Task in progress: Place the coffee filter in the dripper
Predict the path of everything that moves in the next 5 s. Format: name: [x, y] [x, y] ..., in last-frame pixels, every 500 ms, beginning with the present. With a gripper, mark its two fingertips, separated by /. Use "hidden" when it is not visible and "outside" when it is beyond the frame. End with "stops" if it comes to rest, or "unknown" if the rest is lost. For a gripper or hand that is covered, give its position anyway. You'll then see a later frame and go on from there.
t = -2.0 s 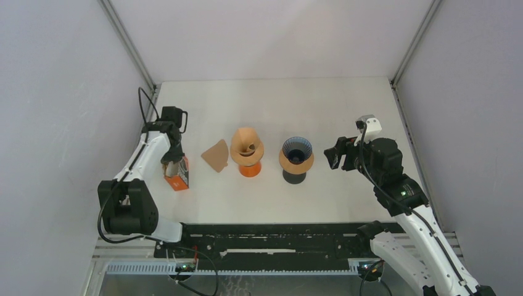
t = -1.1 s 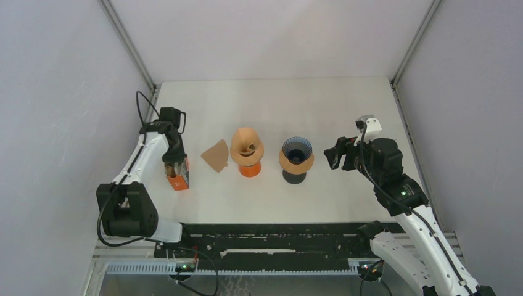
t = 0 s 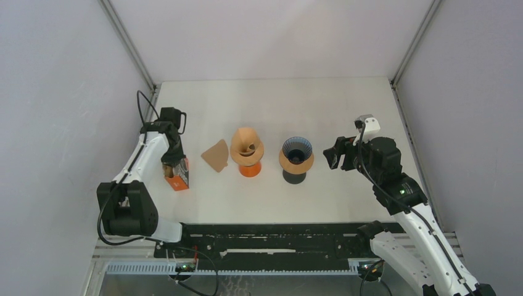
white paper coffee filter: [176, 169] [172, 167] [165, 161] [159, 151] [188, 130] [220, 113] [266, 116] [289, 120] [297, 130] [302, 136] hidden
robot's left gripper: [173, 165]/[173, 165] [168, 158]/[168, 158] [158, 153]/[158, 153] [151, 146]/[151, 146] [172, 127]/[172, 127] [209, 117]/[209, 117] [256, 120]/[256, 120] [278, 128]/[278, 128] [285, 137]/[285, 137] [290, 145]/[290, 145] [291, 147]/[291, 147]
robot's right gripper: [325, 151]/[343, 147] [325, 151]/[343, 147] [325, 151]/[343, 147] [325, 151]/[342, 147] [324, 151]/[340, 146] [317, 151]/[333, 144] [308, 139]/[322, 132] [302, 133]/[313, 130] [306, 133]/[318, 131] [308, 134]/[322, 134] [305, 136]/[318, 138]

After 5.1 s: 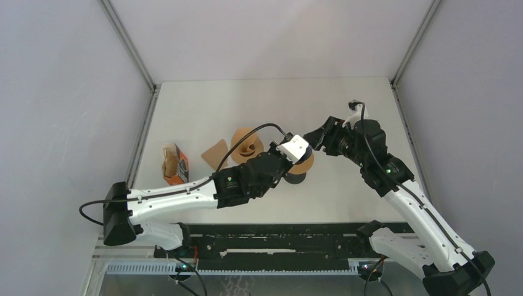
white paper coffee filter: hidden hidden hidden hidden [301, 136] [299, 138] [302, 138] [303, 139] [305, 138] [303, 149] [300, 153]
robot's left gripper: [291, 147]/[291, 147] [291, 147]/[291, 147] [291, 147]/[291, 147] [291, 148]/[291, 148] [296, 154]/[296, 154] [298, 157]/[298, 157] [296, 156]/[296, 156] [292, 151]/[301, 160] [278, 132]/[302, 147] [286, 130]/[311, 143] [283, 133]/[304, 142]
robot's right gripper: [305, 136]/[318, 138] [304, 136]/[316, 138] [304, 137]/[314, 139] [301, 140]/[311, 141] [301, 139]/[311, 141] [299, 141]/[309, 142] stops

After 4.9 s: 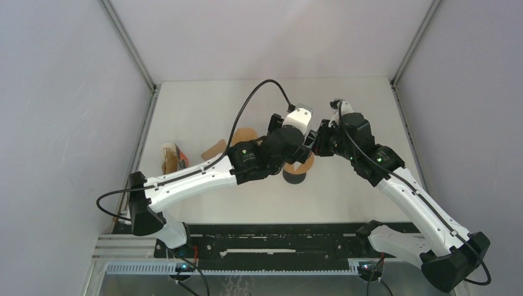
robot's left gripper: [283, 132]/[306, 142] [280, 134]/[292, 139] [288, 138]/[288, 138] [294, 137]/[294, 137] [293, 134]/[293, 134] [295, 136]/[295, 136] [292, 138]/[292, 138] [290, 139]/[290, 139] [285, 142]/[285, 142] [284, 143]/[284, 143] [282, 145]/[282, 145]

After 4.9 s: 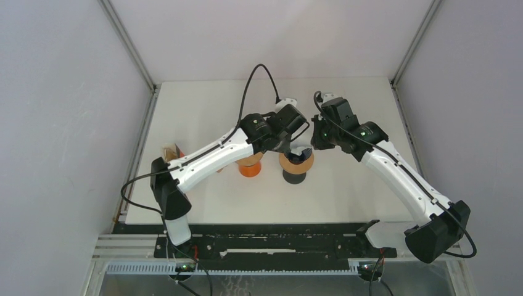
robot's left gripper: [281, 144]/[281, 144] [281, 147]/[285, 148] [282, 145]/[289, 147] [282, 147]/[290, 149] [283, 147]/[289, 149] [283, 148]/[289, 149] stops
robot's right gripper: [313, 141]/[313, 141] [309, 143]/[314, 142] [304, 143]/[315, 141] [304, 146]/[316, 144] [304, 149]/[316, 147] [298, 149]/[312, 147] [297, 151]/[312, 148] stops

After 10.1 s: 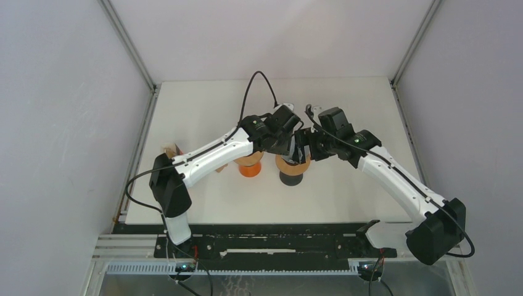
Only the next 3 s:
robot's left gripper: [277, 148]/[286, 150] [277, 148]/[287, 150] [274, 142]/[289, 144] [243, 125]/[267, 125] [170, 143]/[196, 134] [137, 158]/[162, 146] [137, 158]/[162, 146]
robot's right gripper: [294, 158]/[313, 152] [297, 150]/[317, 146] [298, 147]/[318, 142] [316, 134]/[339, 130] [349, 137]/[377, 136] [363, 144]/[391, 147] [368, 144]/[397, 148]

